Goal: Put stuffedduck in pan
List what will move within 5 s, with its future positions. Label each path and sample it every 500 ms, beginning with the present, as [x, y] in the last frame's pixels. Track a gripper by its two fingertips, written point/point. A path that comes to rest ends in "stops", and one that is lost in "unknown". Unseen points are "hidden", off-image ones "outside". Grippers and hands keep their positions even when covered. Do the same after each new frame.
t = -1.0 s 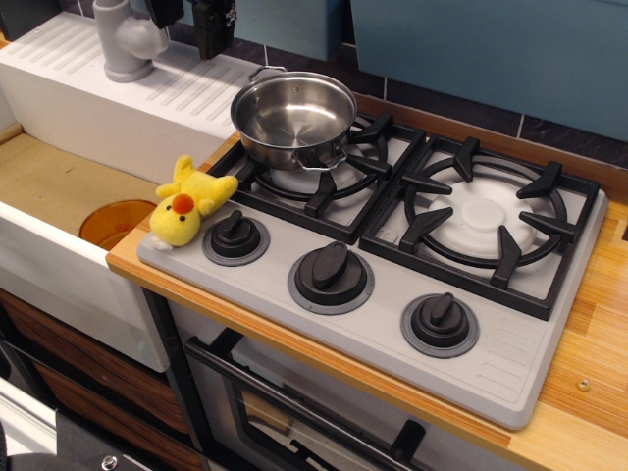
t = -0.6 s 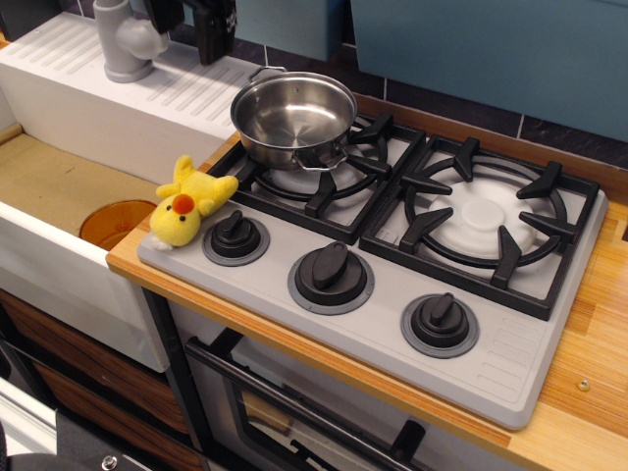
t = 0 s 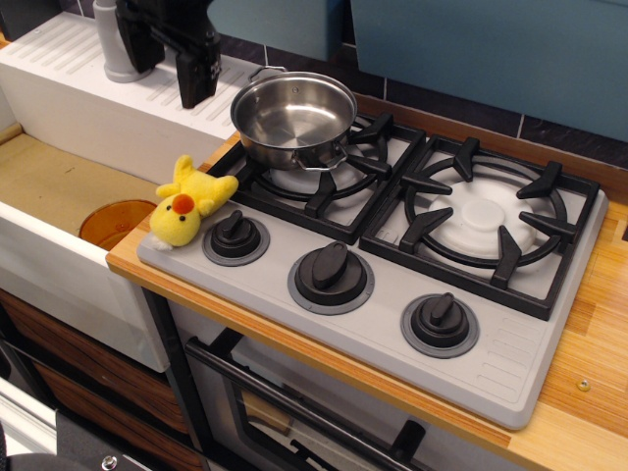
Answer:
yellow stuffed duck: [189, 202] [189, 202] [189, 202] [189, 202] [189, 201] [189, 200] [188, 199] [172, 157] [175, 52] [206, 46] [237, 40]
black robot gripper: [146, 67]/[192, 103] [140, 97]/[187, 137] [123, 128]/[174, 172] [142, 155]/[193, 199] [155, 174]/[206, 217] [162, 182]/[207, 219] [173, 186]/[204, 215] [160, 146]/[190, 175] [165, 44]/[193, 72] [198, 40]/[224, 66] [232, 35]/[255, 60]

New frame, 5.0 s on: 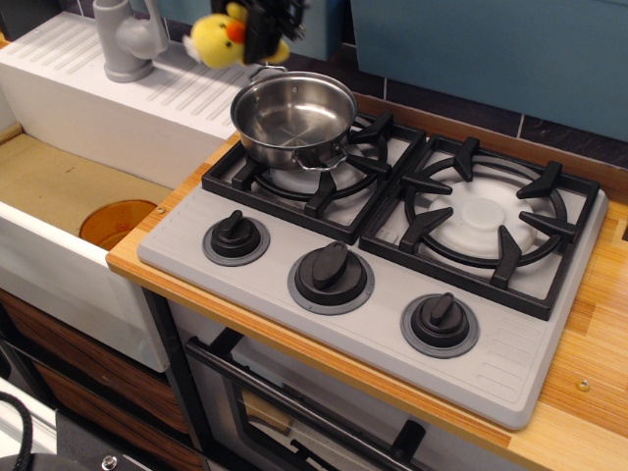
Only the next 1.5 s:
yellow stuffed duck: [237, 40] [274, 62] [302, 116] [298, 115]
black robot gripper: [232, 35]/[255, 60] [257, 45]/[287, 73] [249, 34]/[295, 78] [243, 36]/[289, 79]

